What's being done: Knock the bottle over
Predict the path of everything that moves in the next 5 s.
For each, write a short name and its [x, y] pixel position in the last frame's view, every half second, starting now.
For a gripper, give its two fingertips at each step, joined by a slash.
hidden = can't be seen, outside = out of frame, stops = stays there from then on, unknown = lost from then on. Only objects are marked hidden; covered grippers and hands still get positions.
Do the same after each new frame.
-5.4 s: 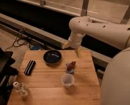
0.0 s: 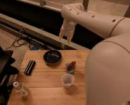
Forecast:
robot's right gripper: [61, 40]/[71, 44] [60, 39]/[66, 42] [59, 39]/[61, 40] [58, 41]/[59, 42] [50, 55]/[52, 56] [49, 58]/[50, 58] [44, 66]/[46, 66] [42, 67]/[45, 68] [41, 69]/[42, 69] [40, 71]/[41, 70] [41, 69]/[42, 69]

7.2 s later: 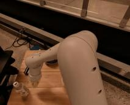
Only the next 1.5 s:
clear plastic bottle: [22, 90] [21, 90] [17, 90] [5, 96]
robot's right gripper: [35, 87]/[36, 86] [30, 87]/[31, 87] [22, 87]/[23, 87] [10, 85]/[11, 84]

